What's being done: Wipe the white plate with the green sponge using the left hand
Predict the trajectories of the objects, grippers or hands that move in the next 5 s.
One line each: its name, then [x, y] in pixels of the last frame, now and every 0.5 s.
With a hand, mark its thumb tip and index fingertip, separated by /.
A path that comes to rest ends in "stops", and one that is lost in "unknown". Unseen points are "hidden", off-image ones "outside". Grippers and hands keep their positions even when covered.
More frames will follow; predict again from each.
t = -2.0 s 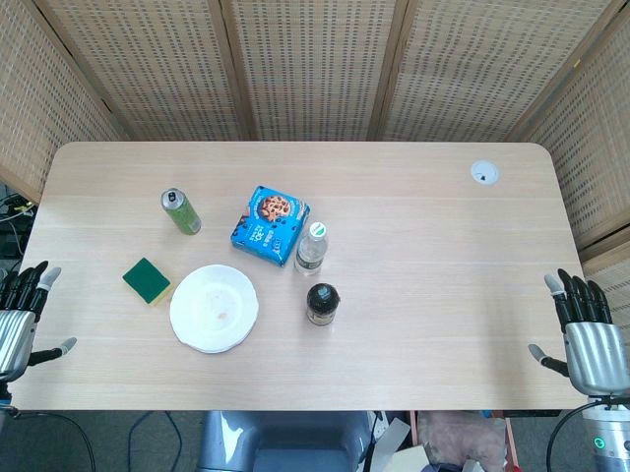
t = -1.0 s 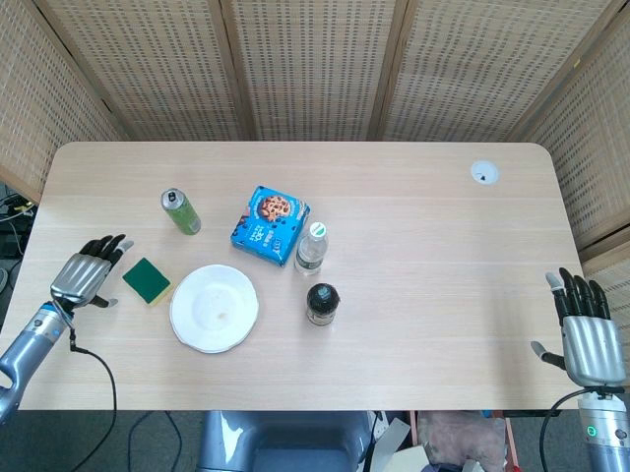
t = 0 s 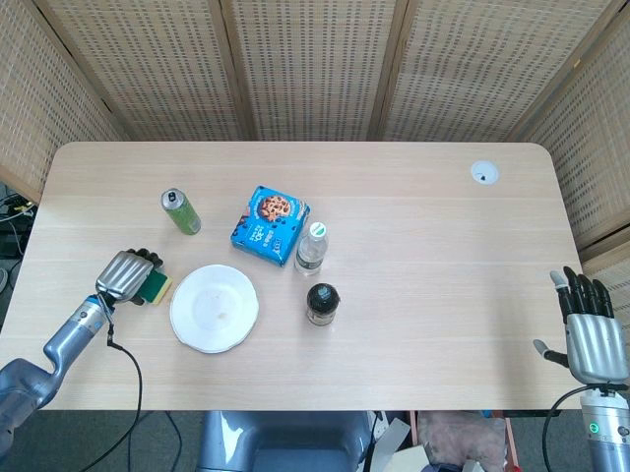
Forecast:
green and yellow sponge: [150, 284] [185, 293] [222, 321] [214, 315] [220, 321] [212, 311] [214, 319] [212, 309] [224, 318] [219, 308] [226, 324]
white plate: [214, 309] [214, 309] [214, 309] [212, 307] [219, 312] [210, 302] [219, 314] [219, 314] [217, 311] [200, 302] [200, 303]
left robot hand: [146, 302]/[161, 267] [175, 311]/[199, 275] [211, 337]/[242, 307] [204, 329]/[232, 300] [210, 336]/[239, 306] [202, 326]/[230, 296] [204, 333]/[233, 304] [202, 324]/[230, 294] [215, 332]/[244, 303] [209, 323]/[237, 292] [218, 340]/[246, 309]
right robot hand: [534, 341]/[551, 272] [533, 342]/[548, 273] [537, 341]/[555, 272] [540, 340]/[560, 270] [540, 340]/[561, 270] [540, 340]/[561, 270] [539, 340]/[558, 270] [538, 340]/[557, 270] [541, 339]/[562, 269] stops

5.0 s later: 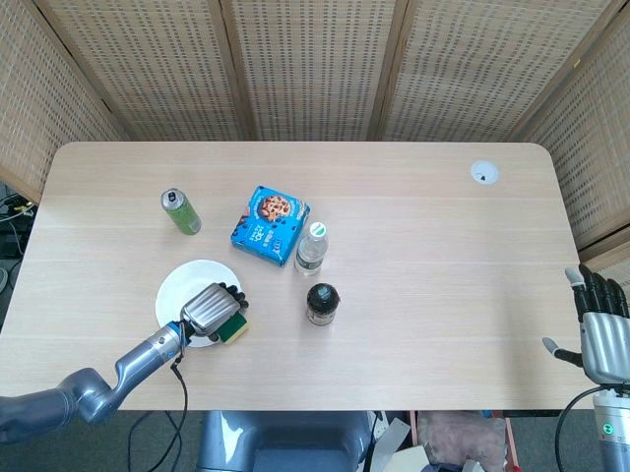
green and yellow sponge: [226, 324] [222, 323] [227, 325] [228, 320] [228, 322] [227, 314] [226, 314] [235, 313] [237, 321] [232, 320] [227, 315]
white plate: [200, 303] [202, 306] [208, 310] [211, 309] [211, 307] [212, 306] [213, 306] [218, 308] stops
left robot hand: [218, 340]/[246, 309] [213, 340]/[239, 307] [218, 342]/[243, 308] [220, 338]/[244, 303] [220, 339]/[244, 305] [218, 332]/[241, 297] [219, 332]/[241, 297] [227, 333]/[250, 297] [230, 338]/[252, 304] [225, 338]/[248, 303] [221, 334]/[243, 298]

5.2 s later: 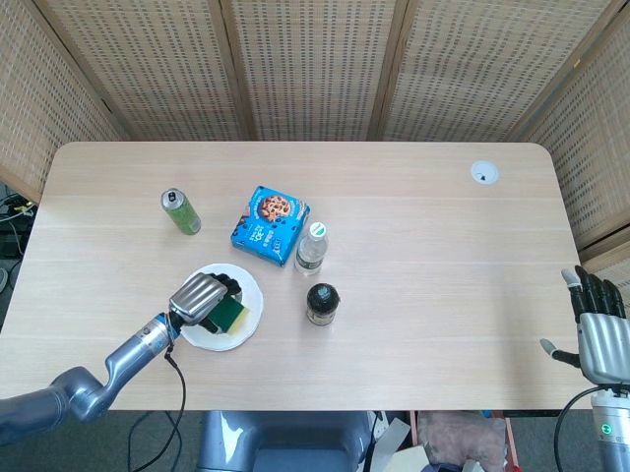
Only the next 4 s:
green and yellow sponge: [225, 313] [223, 312] [235, 317] [243, 317] [208, 295] [159, 282] [157, 291] [165, 292] [163, 291]
left robot hand: [219, 331]/[241, 295] [216, 330]/[238, 295] [227, 335]/[250, 300] [235, 335]/[258, 301] [202, 313]/[222, 277] [154, 300]/[171, 262] [153, 311]/[175, 268] [154, 307]/[176, 252] [139, 298]/[154, 237]

